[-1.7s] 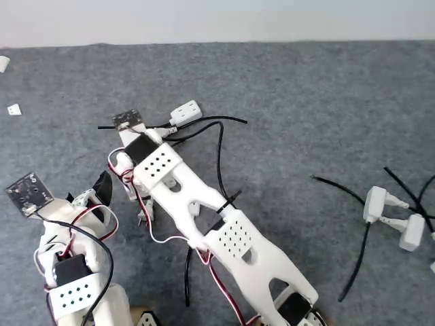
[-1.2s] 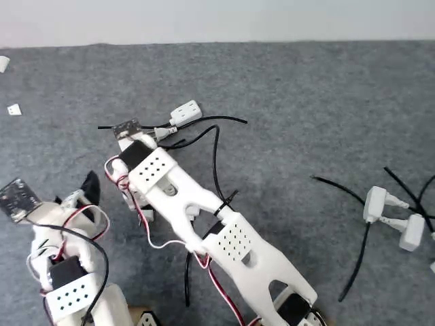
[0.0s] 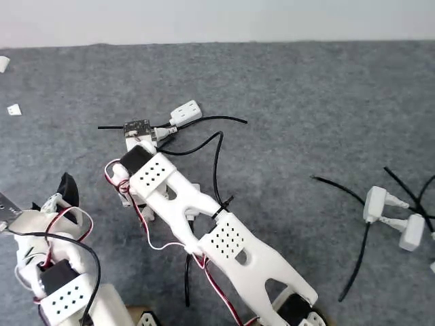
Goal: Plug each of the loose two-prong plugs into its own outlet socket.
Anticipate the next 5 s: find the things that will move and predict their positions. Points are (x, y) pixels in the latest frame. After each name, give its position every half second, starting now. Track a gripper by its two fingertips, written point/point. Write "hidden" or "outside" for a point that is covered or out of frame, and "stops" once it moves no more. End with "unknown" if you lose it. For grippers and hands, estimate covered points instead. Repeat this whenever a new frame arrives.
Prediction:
white two-prong plug with black cord: (147, 200) (185, 200) (223, 200) (259, 203) (286, 213) (287, 213) (289, 213) (288, 211) (285, 208) (280, 207) (278, 206)
right gripper: (141, 209)/(153, 206) (180, 209)/(192, 206) (219, 209)/(231, 206) (257, 212)/(269, 209) (286, 226)/(298, 222) (289, 226)/(301, 223) (292, 227)/(304, 223) (291, 226)/(304, 222) (286, 223)/(298, 219) (283, 225)/(295, 219) (283, 225)/(294, 218)

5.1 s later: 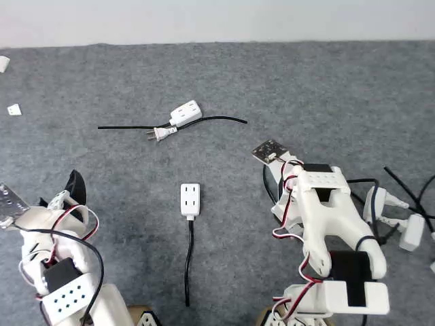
white two-prong plug with black cord: (278, 206) (265, 187) (208, 181) (189, 183) (215, 183) (215, 180) (207, 178) (199, 175) (196, 176) (194, 188) (192, 193)
white outlet socket with black cord: (190, 215) (190, 215) (190, 215) (190, 215) (190, 215) (190, 215) (190, 215) (190, 215) (191, 216) (195, 225) (198, 235)
left gripper: (40, 197)/(74, 169) (106, 202)/(148, 192) (139, 223)/(175, 223) (160, 236)/(188, 253) (160, 235)/(177, 251) (147, 217)/(161, 225) (130, 196)/(146, 196) (117, 179)/(134, 173) (115, 180)/(130, 173) stops
right gripper: (283, 225)/(294, 218) (268, 203)/(280, 195) (220, 207)/(231, 197) (200, 210)/(210, 200) (203, 197)/(213, 189) (198, 194)/(209, 187) (190, 194)/(202, 188) (183, 194)/(195, 189) (183, 197)/(195, 191) (185, 209)/(197, 202) (188, 222)/(200, 215)

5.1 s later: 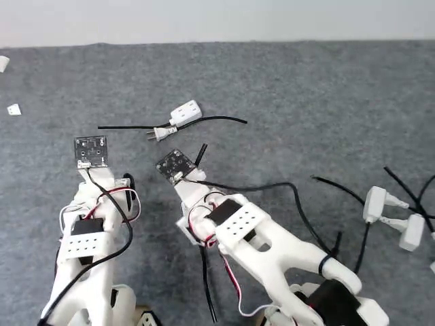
white two-prong plug with black cord: (192, 194) (194, 191) (216, 171) (335, 166) hidden hidden hidden hidden hidden hidden hidden
white outlet socket with black cord: (198, 237) (200, 231) (217, 211) hidden hidden hidden hidden hidden hidden hidden hidden
left gripper: (114, 180)/(126, 173) (114, 180)/(126, 173) (112, 180)/(124, 174) (111, 180)/(123, 174) (111, 182)/(126, 177) (111, 184)/(147, 180) (120, 167)/(159, 165) (132, 145)/(168, 147) (139, 128)/(172, 132) (130, 127)/(155, 132) (120, 127)/(138, 132)
right gripper: (189, 225)/(200, 218) (188, 222)/(200, 215) (205, 203)/(216, 196) (304, 187)/(317, 186) (375, 205)/(387, 211) (374, 217)/(386, 222) (349, 216)/(366, 218) (322, 212)/(345, 212) (300, 209)/(328, 207) stops

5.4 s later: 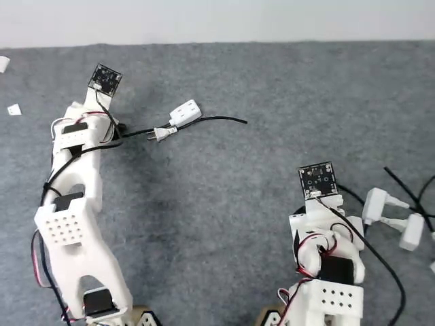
white outlet socket with black cord: (175, 119) (168, 116) (161, 113) (157, 111) (157, 111) (155, 112) (151, 109) (142, 104) (134, 132) (136, 192) (152, 226)
white two-prong plug with black cord: (186, 126) (189, 129) (193, 132) (194, 136) stops
left gripper: (113, 127)/(125, 132) (123, 123)/(139, 127) (132, 119)/(153, 122) (136, 113)/(165, 110) (143, 105)/(173, 98) (147, 105)/(166, 101) (145, 99)/(162, 96) (135, 93)/(154, 89) (127, 121)/(146, 119) (129, 179)/(149, 179) (144, 202)/(177, 205)

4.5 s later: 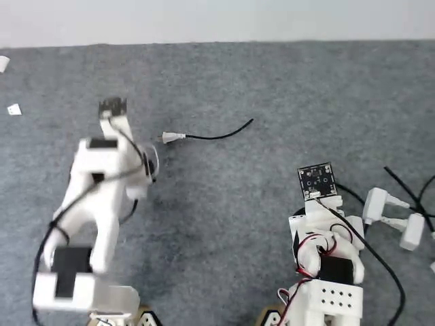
white outlet socket with black cord: (136, 192) (152, 226) stops
left gripper: (129, 179)/(149, 179) (144, 202)/(177, 205) (126, 193)/(163, 189) (107, 187)/(146, 173) (102, 185)/(140, 167) stops
right gripper: (298, 211)/(326, 209) (298, 211)/(326, 209) (292, 209)/(321, 207) (283, 198)/(312, 198) (265, 143)/(291, 149) (248, 125)/(272, 133) (246, 124)/(267, 133) (247, 126)/(266, 133) (246, 126)/(262, 133) (247, 124)/(259, 129) (249, 122)/(258, 125)

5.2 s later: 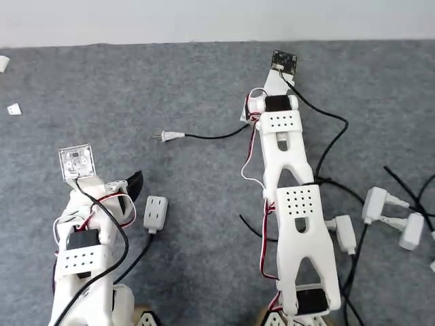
white two-prong plug with black cord: (193, 136) (154, 148) (154, 149) (154, 149) (150, 149) (145, 149) (145, 150) (144, 150) (141, 150) (138, 151) (136, 151)
left gripper: (103, 187)/(141, 170) (103, 187)/(141, 170) (103, 187)/(141, 170) (103, 187)/(141, 170) (103, 187)/(141, 170) (103, 187)/(141, 170) (103, 187)/(141, 170) (103, 187)/(141, 170) (102, 188)/(141, 170) (100, 188)/(139, 170) (87, 191)/(124, 170)
right gripper: (249, 123)/(258, 126) (214, 156)/(226, 157) (241, 142)/(254, 146) (209, 154)/(226, 156) (198, 156)/(212, 158) (193, 157)/(203, 159) (194, 158)/(204, 159) (189, 160)/(199, 161) (185, 162)/(195, 163) (183, 164)/(192, 164) (175, 169)/(185, 170)

